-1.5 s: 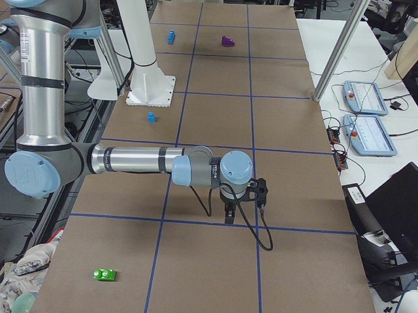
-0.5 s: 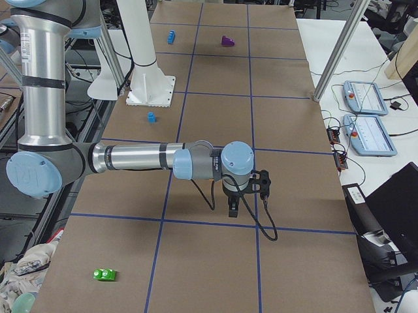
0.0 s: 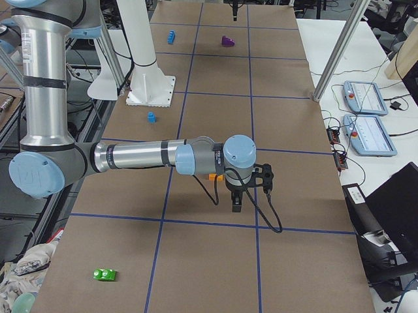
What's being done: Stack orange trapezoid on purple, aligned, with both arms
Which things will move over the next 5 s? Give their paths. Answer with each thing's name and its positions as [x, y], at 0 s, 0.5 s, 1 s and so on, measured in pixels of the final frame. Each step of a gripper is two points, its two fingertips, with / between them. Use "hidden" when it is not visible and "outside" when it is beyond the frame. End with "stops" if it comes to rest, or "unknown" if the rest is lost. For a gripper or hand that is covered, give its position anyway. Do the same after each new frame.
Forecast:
purple trapezoid block: [227, 42] [227, 42] [227, 42] [227, 42] [228, 42] [232, 50] [238, 62] [243, 75] [241, 89] [240, 93] [240, 94]
robot's left gripper: [235, 16]/[234, 22] [226, 30]/[226, 37] [223, 35]/[223, 42] [223, 38]/[223, 44] [222, 42]/[221, 45] [223, 41]/[223, 44] [231, 52]/[230, 55] [238, 74]/[236, 78] [235, 89]/[233, 92] [235, 91]/[233, 95] [243, 84]/[239, 92]
robot's right gripper: [236, 183]/[236, 207] [236, 182]/[236, 205] [236, 182]/[236, 205] [236, 182]/[236, 205] [236, 182]/[236, 205] [236, 181]/[236, 204] [237, 180]/[236, 203] [237, 180]/[236, 203] [237, 180]/[236, 203] [237, 179]/[236, 202] [242, 174]/[242, 197]

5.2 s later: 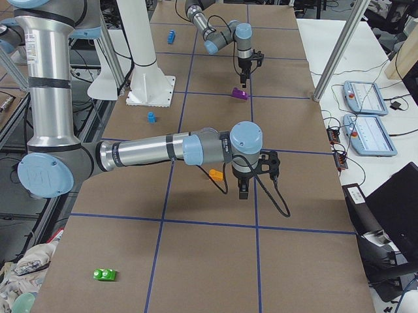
orange trapezoid block: [216, 175] [216, 175] [216, 175] [216, 175] [216, 175] [218, 171] [221, 164] [224, 156] [237, 121] [250, 85] [247, 83]
robot's left gripper: [248, 79]/[244, 87] [252, 56]/[250, 64] [252, 39]/[249, 48] [252, 37]/[249, 46] [251, 38]/[249, 46] [251, 38]/[248, 47] [251, 38]/[248, 47] [251, 37]/[248, 45] [253, 28]/[250, 36] [254, 18]/[250, 27] [253, 11]/[250, 20]
robot's right gripper: [243, 171]/[243, 194] [238, 154]/[238, 173] [224, 156]/[223, 175] [220, 162]/[217, 180] [216, 168]/[213, 184] [214, 169]/[212, 185] [214, 171]/[213, 178] [221, 155]/[220, 161] [240, 122]/[240, 128] [247, 86]/[246, 90] [243, 76]/[241, 79]

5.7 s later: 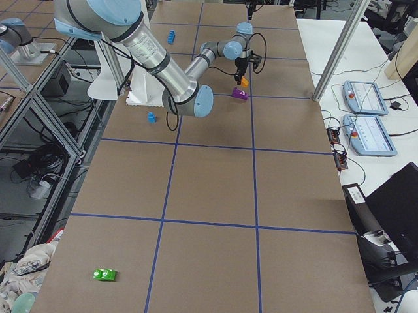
robot's left gripper: [253, 12]/[249, 20] [253, 12]/[249, 20] [253, 12]/[249, 20] [253, 12]/[249, 20] [253, 12]/[249, 20] [252, 12]/[249, 20] [252, 13]/[249, 21] [253, 13]/[249, 21] [254, 9]/[249, 17] outside/[247, 4] outside
robot's right gripper: [241, 81]/[239, 85] [238, 86]/[236, 89] [237, 87]/[235, 90] [236, 87]/[234, 90] [235, 88]/[233, 91] [236, 87]/[234, 91] [236, 88]/[234, 91] [241, 82]/[237, 89] [250, 79]/[245, 89] [256, 107]/[255, 121] [248, 151]/[249, 170]

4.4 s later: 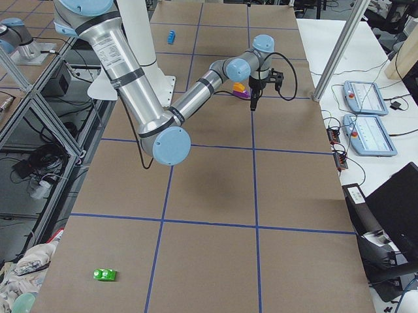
robot's left gripper: [253, 1]/[248, 8] outside/[245, 0] outside outside stops
robot's right gripper: [255, 97]/[252, 110] [252, 138]/[253, 156] [240, 168]/[241, 189] [237, 185]/[235, 208] [232, 190]/[229, 213] [227, 196]/[223, 219] [228, 196]/[225, 219] [227, 198]/[226, 220] [225, 201]/[225, 224] [224, 202]/[224, 225] [224, 203]/[222, 226]

